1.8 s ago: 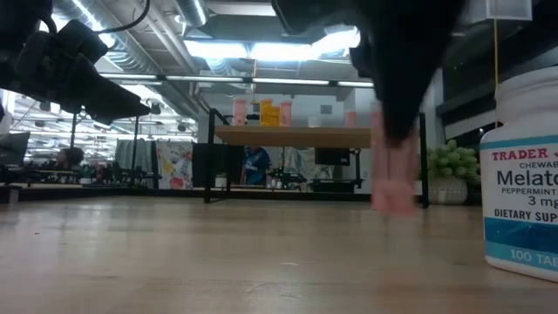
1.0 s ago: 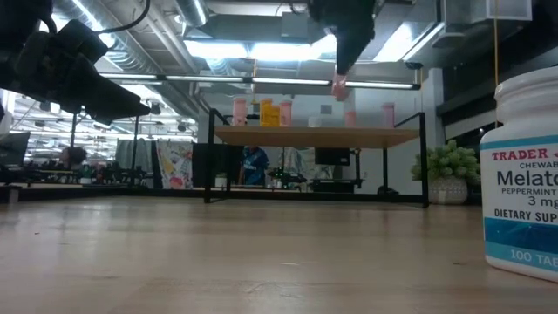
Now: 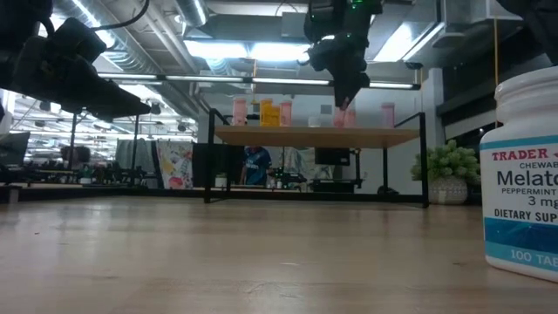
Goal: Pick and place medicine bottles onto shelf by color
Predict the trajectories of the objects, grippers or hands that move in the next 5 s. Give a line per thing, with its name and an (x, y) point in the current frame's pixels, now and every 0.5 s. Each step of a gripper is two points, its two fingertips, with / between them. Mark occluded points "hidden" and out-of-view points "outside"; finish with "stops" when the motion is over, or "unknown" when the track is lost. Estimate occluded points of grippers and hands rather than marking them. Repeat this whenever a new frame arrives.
white melatonin bottle: (528, 174) (528, 174) (528, 174) (528, 174) (528, 174) (528, 174) (528, 174) (528, 174) (528, 174) (528, 174) (528, 186)
robot's right gripper: (338, 107)/(342, 110) (337, 107)/(341, 111) (336, 107)/(341, 112) (321, 104)/(328, 109) (313, 26)/(319, 42) outside (476, 14)/(457, 51) (533, 41)/(497, 87) (478, 25)/(444, 85) (519, 4)/(518, 83) (554, 109)/outside

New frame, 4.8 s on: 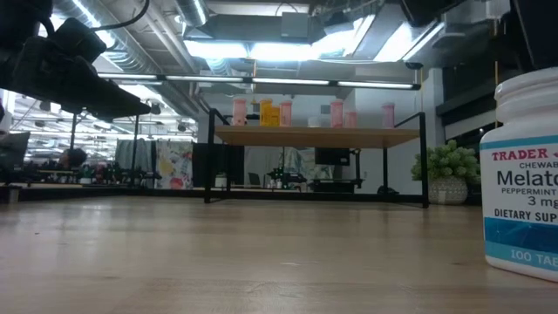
white melatonin bottle: (528, 174) (527, 202) (526, 230) (526, 230) (527, 229) (525, 225) (528, 229) (526, 229) (527, 229) (531, 229) (534, 229)
robot's right gripper: outside (549, 136)/(556, 168) (543, 123)/(476, 159) outside/(457, 189) outside/(476, 260) outside/(476, 246) (433, 137)/(429, 137) (465, 88)/(445, 96) (533, 93)/(464, 123) outside/(480, 162) outside/(501, 222)

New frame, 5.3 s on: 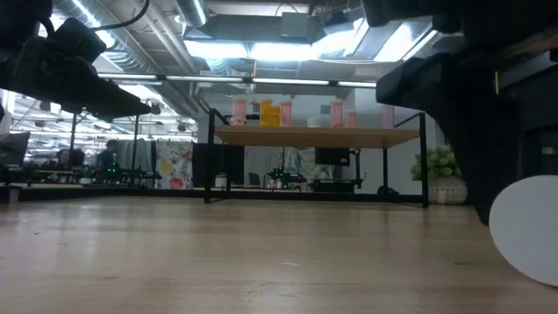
white melatonin bottle: (532, 229) (537, 227) (521, 203) (495, 170) hidden hidden hidden (365, 55) (367, 91) (370, 103) (364, 106)
robot's right gripper: outside/(509, 229) outside/(515, 259) outside/(533, 259) (369, 99)/(358, 92) outside outside (382, 19)/(396, 22) (350, 40)/(362, 45) (355, 75)/(368, 79) (356, 85)/(368, 89) (350, 91)/(361, 95)

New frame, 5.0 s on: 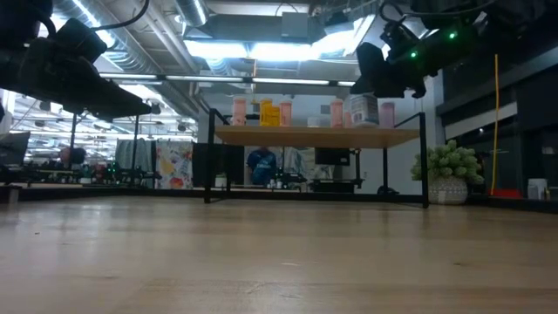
robot's right gripper: (350, 91)/(361, 95) (348, 97)/(359, 100) (344, 92)/(361, 98) (342, 52)/(359, 62) outside/(355, 17) (389, 67)/(382, 80) (432, 86)/(410, 102) (454, 68)/(428, 94) (460, 109)/(438, 127) (438, 70)/(428, 89) (439, 70)/(427, 89)

